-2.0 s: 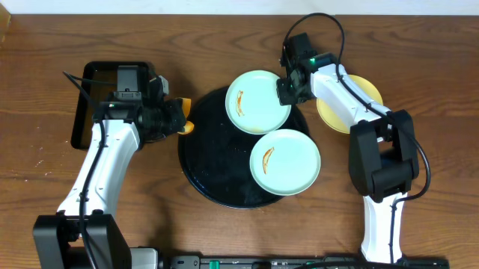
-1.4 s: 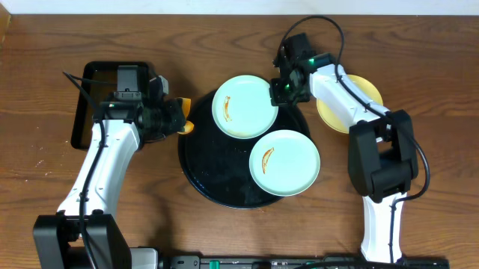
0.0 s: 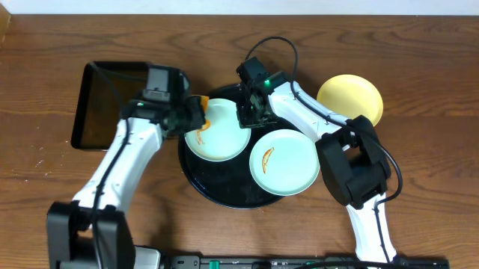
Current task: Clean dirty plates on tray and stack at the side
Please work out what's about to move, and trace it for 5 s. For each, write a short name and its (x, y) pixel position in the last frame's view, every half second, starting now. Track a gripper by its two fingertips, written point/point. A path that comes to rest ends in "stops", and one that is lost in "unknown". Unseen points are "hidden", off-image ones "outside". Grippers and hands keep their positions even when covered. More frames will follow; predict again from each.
orange sponge: (201, 114) (205, 122) (218, 125) (220, 123) (220, 120) (219, 117) (208, 122) (195, 129) (197, 125) (212, 132) (206, 136)
robot's left gripper: (208, 107)/(210, 107) (212, 118)/(213, 117) (225, 117)/(226, 116) (221, 127)/(223, 127) (202, 125)/(203, 125) (223, 110)/(224, 110) (223, 113)/(224, 112) (196, 125)/(197, 125) (202, 117)/(204, 117) (225, 129)/(226, 129) (208, 140)/(210, 139)

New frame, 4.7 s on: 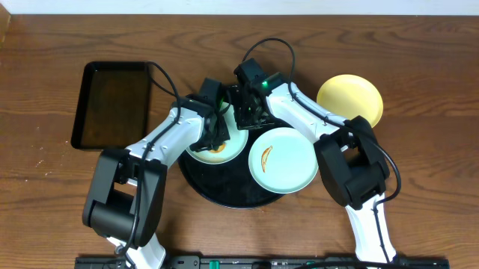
pale green plate: (216, 132) (216, 132) (216, 132) (216, 132) (216, 132) (216, 132) (225, 112) (241, 79) (256, 68) (271, 57) (272, 54)
orange sponge: (218, 135) (198, 137) (206, 134) (213, 132) (209, 132) (206, 126) hidden hidden hidden hidden hidden
robot's left gripper: (222, 134)/(224, 133) (199, 134)/(200, 134) (194, 109)/(196, 109) (220, 119)/(221, 118) (221, 131)/(222, 131) (196, 119)/(198, 118) (184, 106)/(185, 105) (190, 115)/(192, 114) (193, 118)/(195, 117) stops
robot's right gripper: (245, 125)/(245, 125) (245, 125)/(245, 125) (245, 125)/(245, 125) (245, 125)/(245, 125) (245, 125)/(245, 125) (245, 125)/(245, 125) (247, 118)/(247, 118) (272, 65)/(272, 65) (292, 50)/(292, 50) (291, 39)/(291, 39) (294, 34)/(294, 34)

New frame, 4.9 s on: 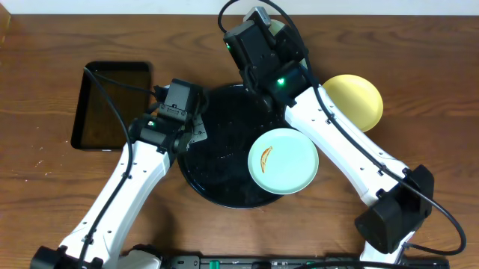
pale green plate: (272, 55) (272, 54) (271, 77) (292, 85) (330, 83) (351, 99) (348, 102) stops
robot's right gripper: (294, 35)/(294, 35) (295, 33)/(295, 33) (292, 57)/(292, 57) (310, 65)/(310, 65) (378, 83)/(378, 83) (385, 102)/(385, 102) (355, 106)/(366, 111) (317, 139)/(329, 142) (301, 153)/(340, 155) (307, 167)/(328, 170) (310, 175)/(321, 177)

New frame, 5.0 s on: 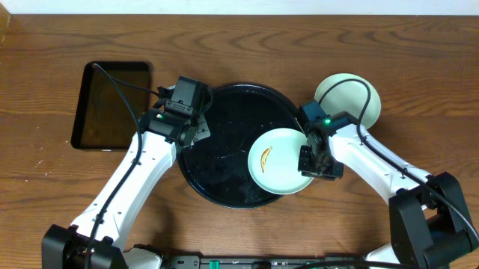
pale green plate: (283, 161) (274, 157) (257, 130) (244, 136) (238, 136) (237, 131) stops
orange sponge: hidden hidden hidden (210, 109) (216, 113) (227, 119) (240, 122) (235, 128) (238, 132) (228, 133) (216, 129)
robot's left gripper: (197, 119)/(199, 119) (197, 119)/(199, 119) (198, 117)/(199, 117) (210, 107)/(211, 106) (225, 111)/(226, 110) (228, 104)/(229, 104) (247, 118)/(248, 117) (237, 127)/(238, 126) (248, 130)/(249, 129) (226, 133)/(227, 132) (214, 123)/(216, 123)
robot's right gripper: (309, 173)/(322, 175) (309, 174)/(309, 174) (289, 130)/(289, 130) (272, 141)/(272, 141) (268, 126)/(268, 126) stops

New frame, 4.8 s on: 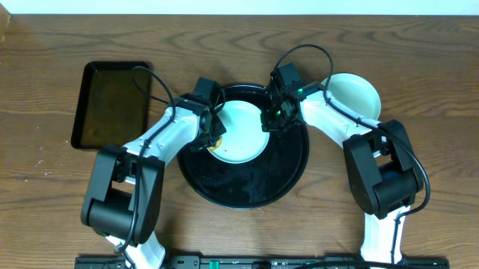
orange sponge: (213, 133) (221, 120) (230, 132) (220, 127) (227, 123) (235, 128) (216, 126) (217, 128) (224, 131) (231, 134) (210, 134)
robot's left gripper: (218, 131)/(219, 130) (224, 115)/(225, 114) (233, 129)/(234, 128) (217, 130)/(219, 130) (232, 115)/(233, 115) (241, 125)/(243, 125) (216, 127)/(217, 126) (201, 103)/(202, 103) (210, 105)/(211, 105) (238, 133)/(239, 132) (212, 130)/(213, 130)

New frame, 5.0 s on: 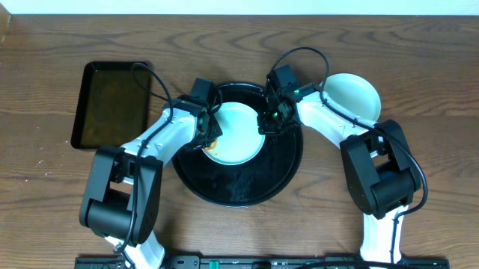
pale green plate: (232, 134) (233, 131) (245, 115) (269, 85) (265, 90) (271, 95) (269, 96) (269, 95) (267, 97) (279, 74) (275, 77)
orange sponge: (210, 134) (193, 121) (178, 125) (179, 127) (179, 127) (179, 127) (179, 127) (179, 127) (179, 127) (177, 127) (170, 127)
robot's left gripper: (212, 130)/(213, 130) (188, 107)/(190, 106) (180, 118)/(181, 117) stops
robot's right gripper: (262, 131)/(262, 131) (264, 129)/(264, 129) (276, 99)/(276, 99) (302, 71)/(302, 71) (289, 71)/(289, 71) (288, 72)/(288, 72) (284, 73)/(284, 73) (288, 73)/(288, 73) (282, 78)/(282, 78) (297, 49)/(297, 49) (281, 52)/(281, 52)

